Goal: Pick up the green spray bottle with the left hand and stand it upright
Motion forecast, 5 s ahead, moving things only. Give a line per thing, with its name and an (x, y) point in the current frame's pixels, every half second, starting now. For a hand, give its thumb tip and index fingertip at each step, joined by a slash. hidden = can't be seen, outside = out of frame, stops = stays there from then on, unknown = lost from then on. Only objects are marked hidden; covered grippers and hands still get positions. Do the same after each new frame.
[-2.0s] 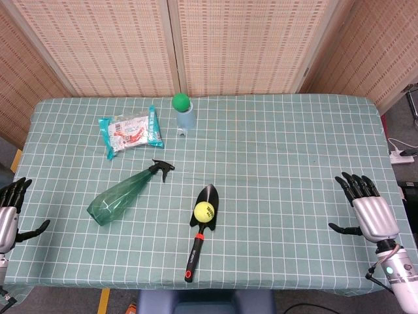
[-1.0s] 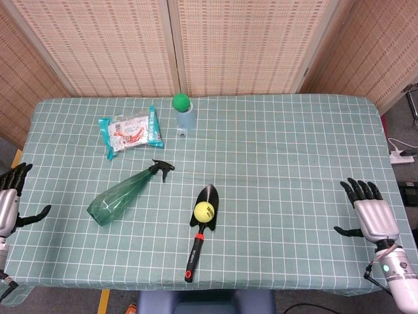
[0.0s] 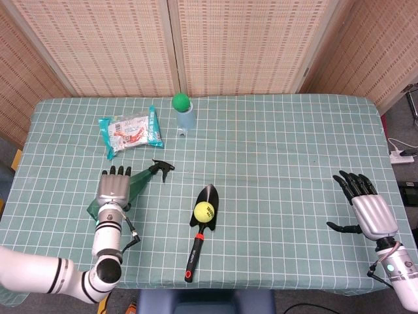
green spray bottle: (125, 194) (125, 194) (125, 194) (125, 194) (125, 194) (125, 194) (125, 194) (125, 194) (123, 193) (121, 194) (118, 181)
left robot hand: (129, 205)/(129, 167) (145, 187)/(142, 156) (148, 183)/(140, 158) (146, 183)/(136, 160) (148, 184)/(140, 162) (144, 185)/(132, 164) (144, 185)/(133, 166) (143, 185)/(133, 165) (141, 184)/(130, 167) (139, 184)/(129, 168) (138, 171)/(126, 153)
right robot hand: (327, 222)/(333, 176) (326, 226)/(330, 182) (328, 228)/(330, 187) (328, 228)/(329, 190) (327, 229)/(329, 194) stops

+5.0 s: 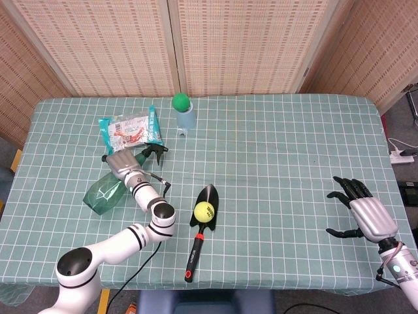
green spray bottle: (118, 181) (114, 158) (85, 141) (70, 143) (70, 154) (76, 164) (80, 169) (81, 172) (82, 175) stops
left robot hand: (138, 171)/(126, 153) (134, 154)/(118, 131) (94, 134)/(77, 119) (73, 136)/(51, 125) (69, 149)/(44, 140) (75, 158)/(51, 150) (78, 162)/(56, 156) (78, 165)/(57, 159) (80, 170)/(56, 164) (92, 182)/(59, 161) (87, 188)/(48, 164)
right robot hand: (326, 230)/(327, 196) (327, 230)/(329, 196) (328, 224)/(331, 190) (328, 220)/(334, 187) (329, 221)/(335, 188) (332, 223)/(338, 189) (333, 223)/(340, 190) (333, 222)/(340, 190) (332, 222)/(339, 189) stops

